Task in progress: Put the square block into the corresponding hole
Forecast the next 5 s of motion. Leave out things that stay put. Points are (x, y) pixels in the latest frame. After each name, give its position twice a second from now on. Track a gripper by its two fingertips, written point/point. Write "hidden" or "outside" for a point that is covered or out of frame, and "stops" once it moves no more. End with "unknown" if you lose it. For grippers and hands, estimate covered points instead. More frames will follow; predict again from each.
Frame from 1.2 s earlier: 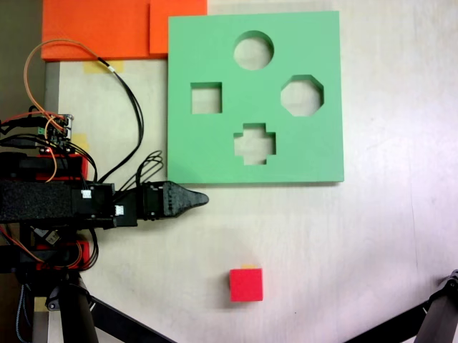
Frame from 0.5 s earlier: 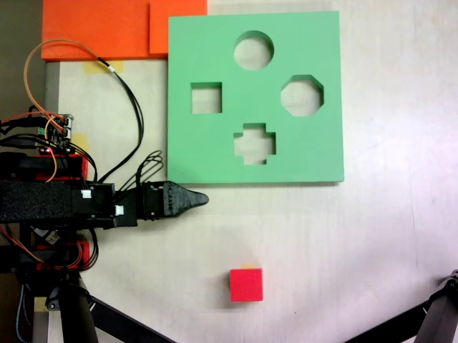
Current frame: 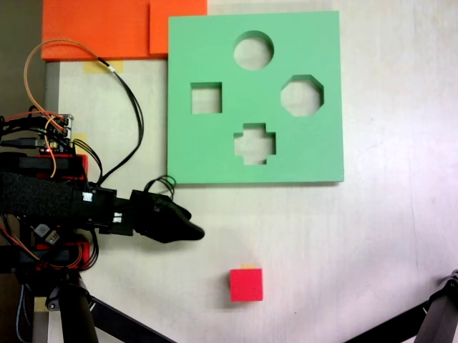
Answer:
red square block: (246, 284) (246, 284) (246, 284) (246, 284) (246, 284) (246, 280) (246, 275) (244, 270) (234, 252) (203, 183) (195, 133)
black robot gripper: (204, 234)/(191, 216) (179, 248)/(173, 226) (189, 279)/(187, 237) (231, 307)/(229, 251) (241, 316)/(241, 261) (242, 307)/(243, 261) (244, 294)/(245, 259) (243, 285)/(243, 255) (232, 268)/(232, 235) (198, 199)/(198, 164) (189, 147)/(190, 113)

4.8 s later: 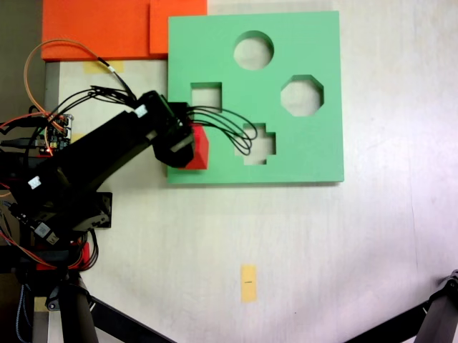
red square block: (189, 147) (204, 111) (200, 101) (201, 98) (202, 94) stops
black robot gripper: (182, 162)/(183, 128) (198, 125)/(199, 91) (195, 116)/(196, 81) (196, 112)/(198, 78) (198, 108)/(200, 76) (194, 128)/(188, 98) (187, 165)/(169, 137) (205, 194)/(195, 186) (211, 202)/(207, 202) (209, 200)/(207, 201) (208, 198)/(206, 199)

